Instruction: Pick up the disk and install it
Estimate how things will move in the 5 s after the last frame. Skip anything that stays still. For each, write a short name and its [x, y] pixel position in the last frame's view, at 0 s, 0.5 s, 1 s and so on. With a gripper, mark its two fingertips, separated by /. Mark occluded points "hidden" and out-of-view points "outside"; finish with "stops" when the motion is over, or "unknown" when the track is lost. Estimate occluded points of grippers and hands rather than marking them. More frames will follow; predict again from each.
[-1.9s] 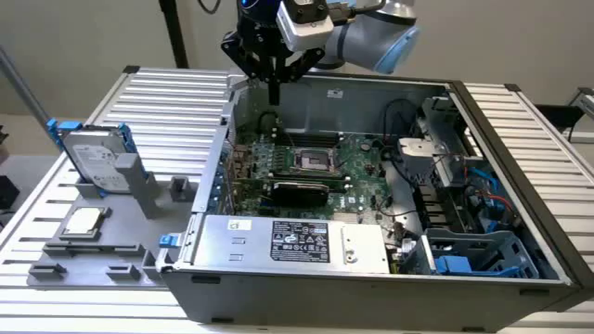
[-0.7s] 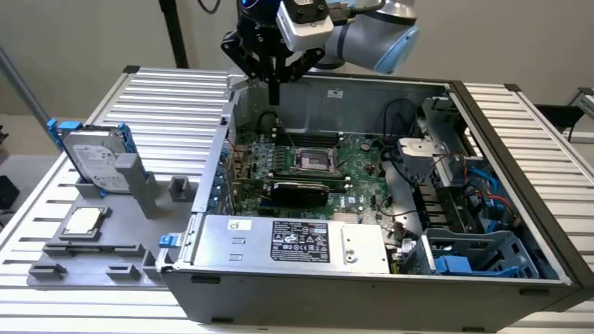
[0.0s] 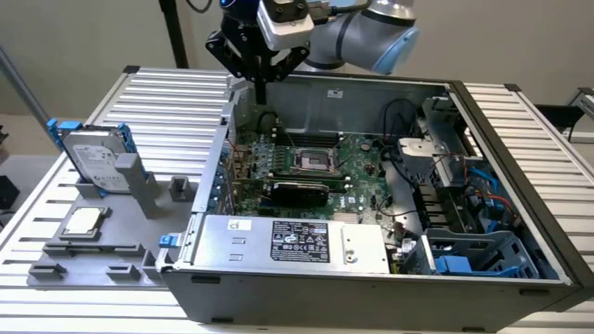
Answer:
gripper: [266, 101]/[265, 101] [250, 101]/[249, 101] [234, 99]/[234, 99] [219, 98]/[219, 98] [204, 96]/[204, 96] [190, 93]/[189, 93] [176, 92]/[175, 92] [161, 92]/[161, 92] [146, 93]/[146, 93] [132, 93]/[132, 93] [118, 94]/[117, 94]

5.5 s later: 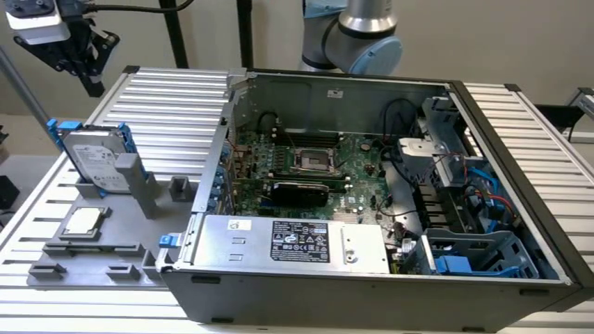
gripper: [103, 94]/[102, 94] [87, 93]/[87, 93] [76, 94]/[75, 94] [74, 94]/[74, 94] [73, 96]/[73, 96] [71, 99]/[71, 99] [69, 104]/[68, 104] stops

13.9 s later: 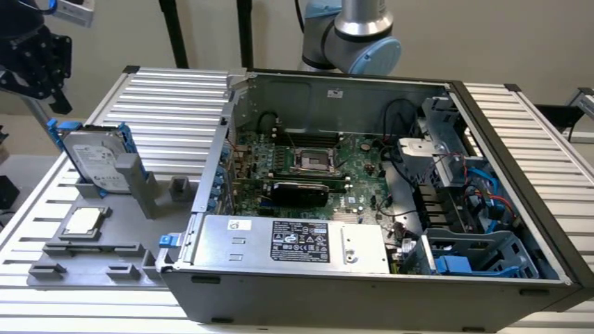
gripper: [67, 110]/[67, 111] [65, 110]/[65, 111] [66, 110]/[65, 110] [67, 108]/[64, 111] [71, 104]/[60, 116] [75, 104]/[58, 122] [77, 109]/[61, 127] [78, 113]/[62, 131] [81, 117]/[65, 135] [82, 121]/[67, 140] [84, 125]/[69, 143]

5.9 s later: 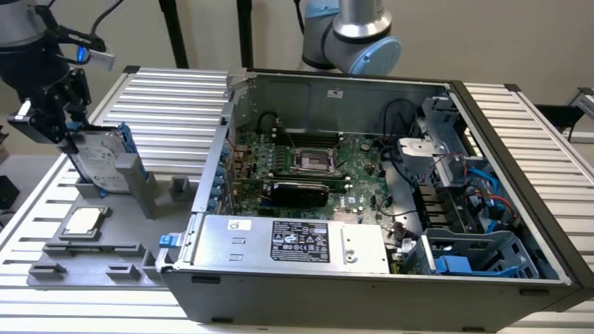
gripper: [87, 132]/[74, 150] [86, 134]/[73, 152] [85, 134]/[72, 152] [86, 134]/[73, 152] [88, 135]/[75, 153] [89, 136]/[77, 153] [88, 139]/[79, 151] [86, 141]/[80, 151] stops

